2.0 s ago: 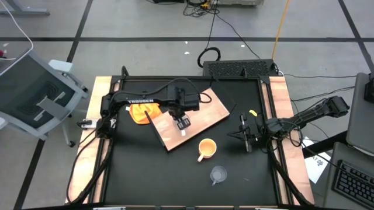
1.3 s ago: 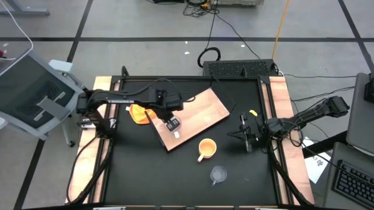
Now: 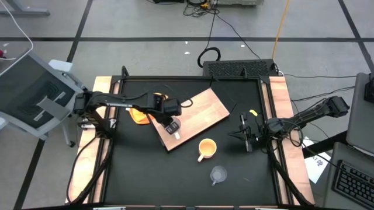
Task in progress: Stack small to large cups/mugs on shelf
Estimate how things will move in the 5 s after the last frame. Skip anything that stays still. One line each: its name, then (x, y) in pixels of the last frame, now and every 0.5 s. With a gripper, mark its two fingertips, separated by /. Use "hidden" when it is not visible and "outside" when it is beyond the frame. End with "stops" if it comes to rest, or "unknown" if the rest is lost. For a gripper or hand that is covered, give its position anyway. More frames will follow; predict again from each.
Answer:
left gripper: (166, 121)/(168, 122) (165, 121)/(171, 121) (164, 119)/(169, 118) (152, 117)/(155, 114) (147, 108)/(149, 106) (150, 115)/(150, 113) (146, 120)/(146, 118) (144, 121)/(144, 120) stops
right gripper: (227, 134)/(227, 135) (227, 134)/(227, 135) (227, 134)/(227, 135) (227, 134)/(227, 135) (227, 134)/(227, 135) (227, 134)/(227, 135) (227, 134)/(227, 135) (225, 133)/(225, 134) (214, 134)/(214, 135) (191, 128)/(192, 129) (180, 125)/(180, 126)

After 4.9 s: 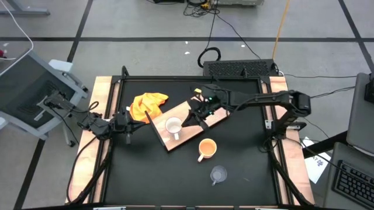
right gripper: (181, 125)/(182, 127) (173, 123)/(174, 125) (173, 118)/(174, 119) (173, 117)/(175, 119) (175, 114)/(176, 120) (176, 112)/(176, 120) (176, 113)/(175, 120) (176, 114)/(174, 121) (176, 115)/(174, 122) (175, 118)/(174, 122) (174, 119)/(173, 122)

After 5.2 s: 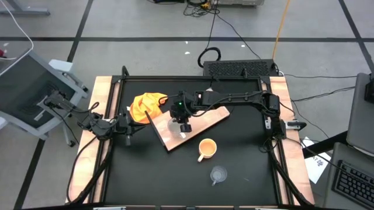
right gripper: (173, 119)/(173, 121) (173, 118)/(173, 123) (172, 117)/(173, 123) (178, 118)/(179, 123) (188, 120)/(189, 124) (197, 123)/(198, 125) (206, 126)/(206, 127) (209, 131)/(210, 132) (211, 134)/(212, 135) (211, 136)/(212, 137) (211, 138)/(211, 139)

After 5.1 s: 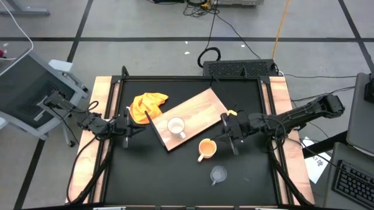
right gripper: (210, 139)/(211, 140) (212, 143)/(213, 148) (215, 131)/(214, 141) (212, 134)/(212, 142) (210, 136)/(210, 143) (209, 138)/(208, 145) (208, 140)/(207, 146) (208, 142)/(207, 146) stops

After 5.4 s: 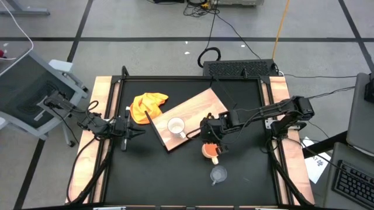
yellow mug: (211, 150) (206, 146) (208, 140) (207, 132) (202, 125) (198, 121) stops
right gripper: (207, 143)/(208, 145) (203, 139)/(203, 141) (205, 132)/(206, 134) (204, 124)/(205, 126) (200, 117)/(200, 119) (196, 113)/(196, 115) stops

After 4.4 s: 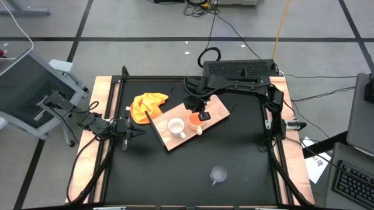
right gripper: (194, 113)/(195, 115) (194, 113)/(195, 116) (193, 114)/(194, 116) (192, 114)/(193, 117) (192, 113)/(193, 117) (198, 122)/(200, 126) (205, 131)/(207, 135) (211, 139)/(214, 143) (214, 146)/(216, 149) (217, 152)/(218, 153) (220, 154)/(221, 155)

